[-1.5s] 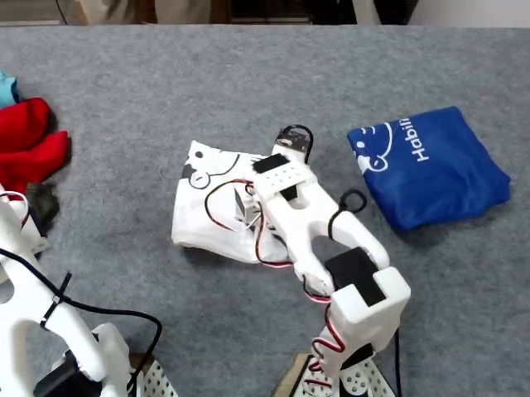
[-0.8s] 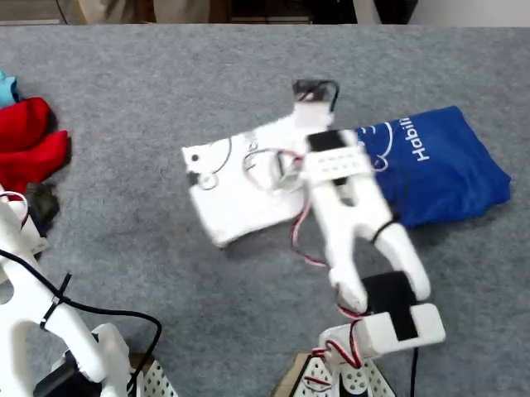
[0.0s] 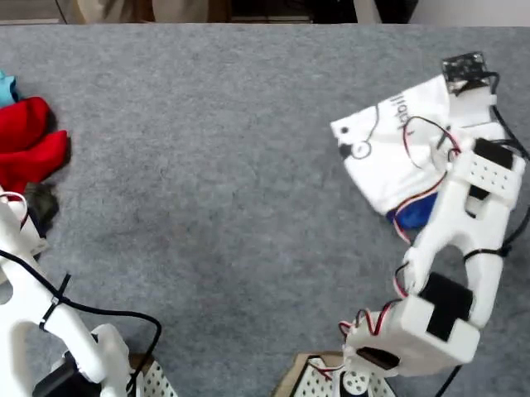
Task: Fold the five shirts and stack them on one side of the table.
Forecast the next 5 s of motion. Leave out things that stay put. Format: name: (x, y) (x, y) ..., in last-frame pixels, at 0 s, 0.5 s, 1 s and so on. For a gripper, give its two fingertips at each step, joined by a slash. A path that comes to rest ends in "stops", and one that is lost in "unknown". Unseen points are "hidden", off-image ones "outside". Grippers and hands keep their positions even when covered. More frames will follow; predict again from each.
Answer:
white printed shirt: (414, 142) (424, 150) (435, 158) (443, 165) stops
red shirt: (23, 149) (23, 149) (23, 149) (23, 149) (23, 149) (24, 149) (25, 146) (58, 110) (113, 141) (148, 189) (177, 237)
left gripper: (10, 213)/(30, 208) (8, 215)/(27, 209) (6, 216)/(25, 210) (4, 217)/(23, 210) outside outside (1, 123)/(6, 119) (44, 72)/(52, 69) (130, 104)/(137, 104) (164, 132)/(184, 140) (182, 153)/(219, 171)
right gripper: (456, 163)/(464, 163) (455, 159)/(473, 160) (453, 156)/(482, 158) (441, 152)/(478, 154) (393, 150)/(429, 147) (381, 153)/(417, 146) (371, 152)/(407, 144) (350, 155)/(387, 144) (346, 150)/(383, 139) stops

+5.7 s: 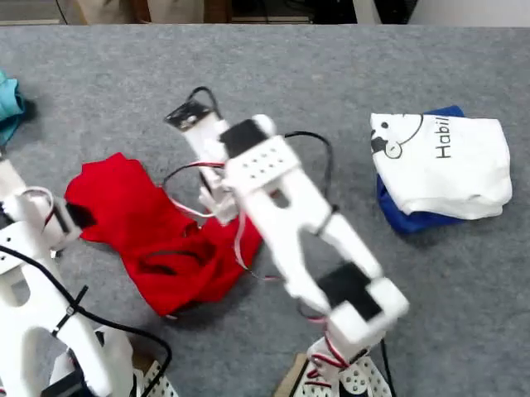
red shirt: (168, 235) (168, 235) (168, 235) (168, 235) (168, 235) (168, 235) (168, 235) (169, 234) (170, 222) (176, 191) (186, 186)
left gripper: (54, 194)/(94, 220) (51, 208)/(93, 243) (51, 208)/(93, 244) (51, 208)/(94, 245) (52, 209)/(95, 246) (54, 212)/(97, 249) (55, 213)/(99, 251) (55, 213)/(99, 251) (56, 213)/(100, 250) (70, 216)/(115, 248) (117, 228)/(165, 244)
right gripper: (220, 213)/(251, 190) (195, 198)/(226, 175) (211, 193)/(238, 169) (223, 194)/(238, 165) (228, 198)/(234, 170) (227, 196)/(230, 179) (225, 194)/(227, 187) (225, 186)/(227, 180) (228, 149)/(233, 143) (264, 90)/(270, 85) (304, 100)/(310, 97)

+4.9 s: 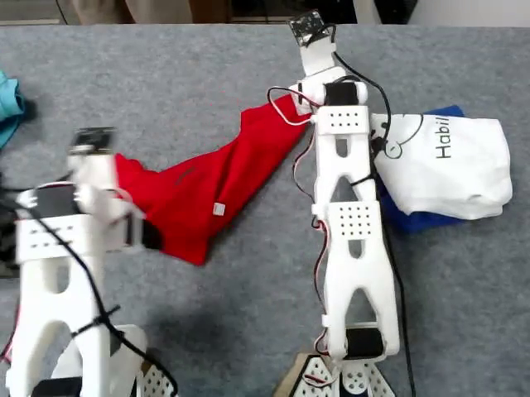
red shirt: (186, 186) (186, 186) (186, 186) (186, 186) (186, 186) (187, 185) (188, 181) (191, 144) (229, 110) (263, 191) (246, 208)
left gripper: (112, 227)/(161, 243) (137, 232)/(181, 246) (162, 237)/(200, 249) (182, 241)/(215, 251) (190, 244)/(215, 250) (196, 239)/(203, 240) (169, 195)/(176, 197) (107, 127)/(114, 128) (34, 127)/(44, 127) (10, 202)/(21, 201) (13, 212)/(25, 211)
right gripper: (304, 100)/(311, 97) (303, 102)/(309, 98) (302, 103)/(308, 100) (301, 104)/(307, 101) (301, 104)/(307, 101) (300, 103)/(306, 100) (296, 96)/(302, 93) (298, 51)/(306, 47) (357, 9)/(375, 8) (446, 13)/(466, 12) (362, 5)/(379, 4)

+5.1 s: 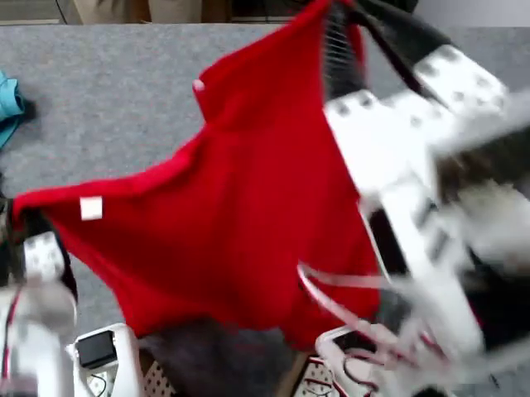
red shirt: (240, 207) (210, 194) (201, 149) (205, 160) (208, 171) (208, 183) (208, 195) (209, 201) (210, 204) (211, 208) (211, 213)
left gripper: (15, 209)/(26, 208) (56, 131)/(65, 131) (46, 72)/(54, 71) (69, 77)/(76, 76) (84, 93)/(91, 92) (89, 116)/(97, 115) (94, 135)/(102, 133) (93, 160)/(100, 159) (97, 198)/(104, 196) (93, 226)/(101, 225) (83, 249)/(91, 247)
right gripper: (336, 2)/(352, 2) (239, 36)/(248, 31) (279, 2)/(287, 0) (283, 9)/(291, 6) (281, 32)/(288, 28) (273, 72)/(280, 68) (267, 98)/(273, 93) (270, 113)/(277, 108) (285, 137)/(291, 132) (301, 173)/(308, 168) (316, 219)/(322, 214)

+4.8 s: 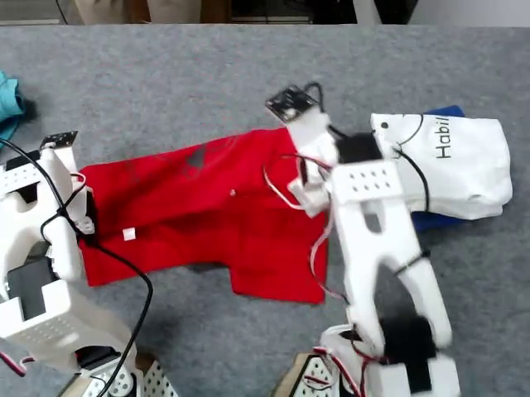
red shirt: (212, 210) (210, 218) (209, 220) (208, 223) (208, 223) (208, 223) (208, 222) (208, 219) stops
left gripper: (86, 241)/(94, 239) (79, 261)/(87, 260) (85, 268)/(93, 266) (90, 274)/(99, 273) (60, 270)/(81, 271) (51, 223)/(76, 223) (79, 208)/(94, 206) (94, 195)/(103, 193) (79, 189)/(93, 185) (69, 202)/(91, 197) (84, 232)/(108, 228)
right gripper: (311, 203)/(317, 198) (323, 244)/(329, 238) (317, 261)/(322, 254) (311, 278)/(316, 270) (311, 273)/(323, 249) (306, 202)/(327, 181) (303, 175)/(315, 164) (302, 156)/(309, 151) (307, 143)/(319, 133) (307, 155)/(325, 135) (299, 212)/(312, 185)

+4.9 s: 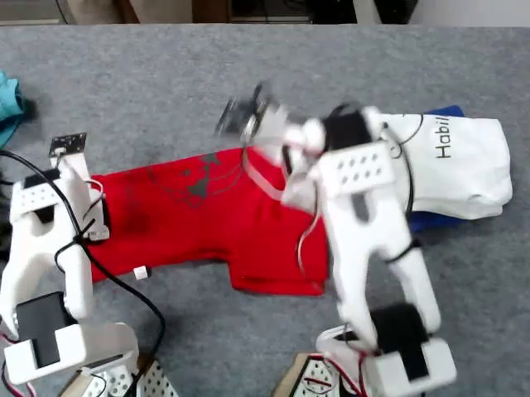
right gripper: (301, 206)/(315, 179) (292, 236)/(302, 208) (284, 266)/(289, 238) (277, 290)/(279, 261) (273, 286)/(276, 262) (274, 282)/(276, 265) (275, 282)/(276, 268) (274, 284)/(275, 270) (274, 286)/(275, 272) (273, 291)/(274, 273) (269, 292)/(270, 279)

